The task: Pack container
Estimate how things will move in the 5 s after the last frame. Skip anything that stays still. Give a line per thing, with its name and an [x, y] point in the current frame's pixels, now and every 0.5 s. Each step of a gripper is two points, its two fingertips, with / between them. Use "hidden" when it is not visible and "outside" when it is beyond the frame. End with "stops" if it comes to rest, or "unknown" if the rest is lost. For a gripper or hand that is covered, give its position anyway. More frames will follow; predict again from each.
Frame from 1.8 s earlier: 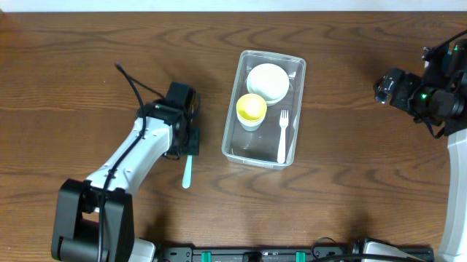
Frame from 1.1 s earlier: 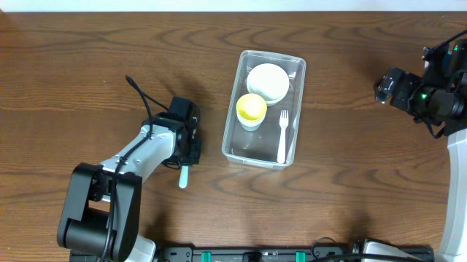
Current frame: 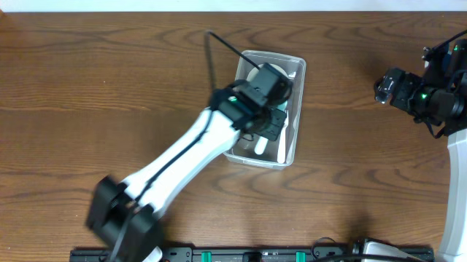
teal plastic spoon: [271, 128] [270, 132] [270, 135] [270, 135] [278, 135] stops
clear plastic container: [264, 109] [264, 109] [264, 109] [264, 109] [273, 110] stops
yellow and white cup: hidden hidden [251, 112] [251, 112] [259, 114] stops
robot's left gripper: [273, 122]/[274, 123] [275, 130]/[287, 136] [247, 110]/[261, 116] [196, 131]/[206, 133] [227, 136]/[235, 138] [207, 139]/[221, 141] [163, 105]/[205, 111] [112, 139]/[163, 152] [116, 141]/[163, 151] [126, 163]/[167, 169] [135, 167]/[173, 172]

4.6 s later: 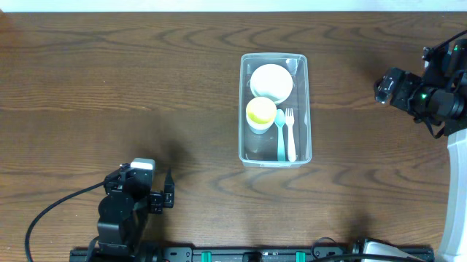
robot's left gripper: [128, 164]/[168, 169] [135, 168]/[173, 173] stops
robot's right gripper: [376, 84]/[412, 100] [376, 84]/[412, 100] [376, 84]/[412, 100] [376, 84]/[412, 100] [376, 84]/[412, 100] [371, 94]/[416, 97] [352, 151]/[395, 147] [342, 170]/[382, 166] [340, 171]/[379, 167] stops

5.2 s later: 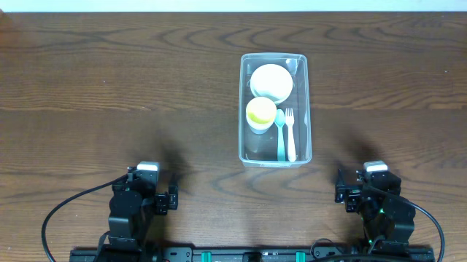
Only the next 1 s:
robot's left gripper: [135, 170]/[173, 175] [123, 159]/[163, 160] [124, 155]/[164, 156]

